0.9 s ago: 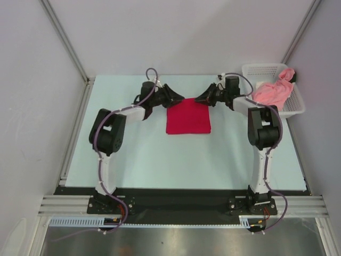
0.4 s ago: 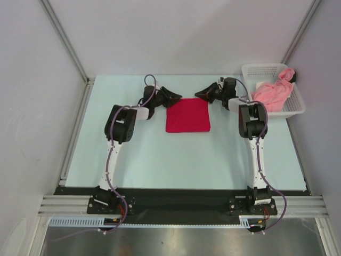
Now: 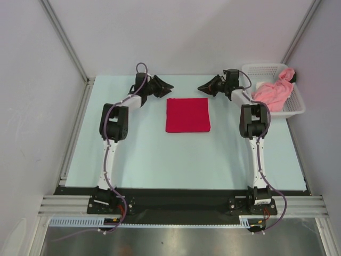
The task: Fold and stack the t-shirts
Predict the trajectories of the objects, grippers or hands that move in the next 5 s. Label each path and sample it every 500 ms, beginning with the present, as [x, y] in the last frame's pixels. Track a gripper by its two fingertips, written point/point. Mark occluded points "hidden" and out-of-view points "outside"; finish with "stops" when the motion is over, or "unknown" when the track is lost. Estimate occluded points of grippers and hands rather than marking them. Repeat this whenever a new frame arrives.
folded red t-shirt: [188, 115] [188, 115] [188, 115] [188, 115] [188, 115] [185, 115] [176, 114] [150, 113] [120, 100] [113, 93] [107, 88]
robot's left gripper: [171, 90]/[173, 87] [163, 99]/[168, 95] [162, 107]/[170, 103] [164, 98]/[173, 97] [167, 102]/[174, 100] [174, 105]/[177, 104] [167, 106]/[167, 106] [129, 107]/[129, 107] [102, 86]/[102, 86] [102, 82]/[102, 82] [91, 75]/[100, 73]
robot's right gripper: [199, 89]/[199, 89] [201, 93]/[201, 94] [202, 93]/[204, 95] [213, 88]/[216, 91] [219, 103]/[222, 106] [220, 102]/[222, 104] [218, 106]/[220, 108] [208, 112]/[209, 114] [204, 117]/[206, 119] [199, 120]/[201, 122] [196, 120]/[198, 122]

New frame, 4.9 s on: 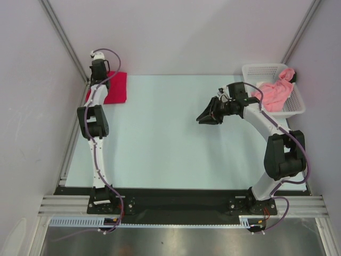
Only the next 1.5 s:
robot's left gripper: [96, 75]/[97, 75] [89, 77]/[105, 74] [149, 109]/[164, 109] [160, 153]/[158, 150]
robot's right gripper: [197, 120]/[199, 122] [195, 120]/[197, 123] [212, 137]/[214, 140] [213, 156]/[214, 164]

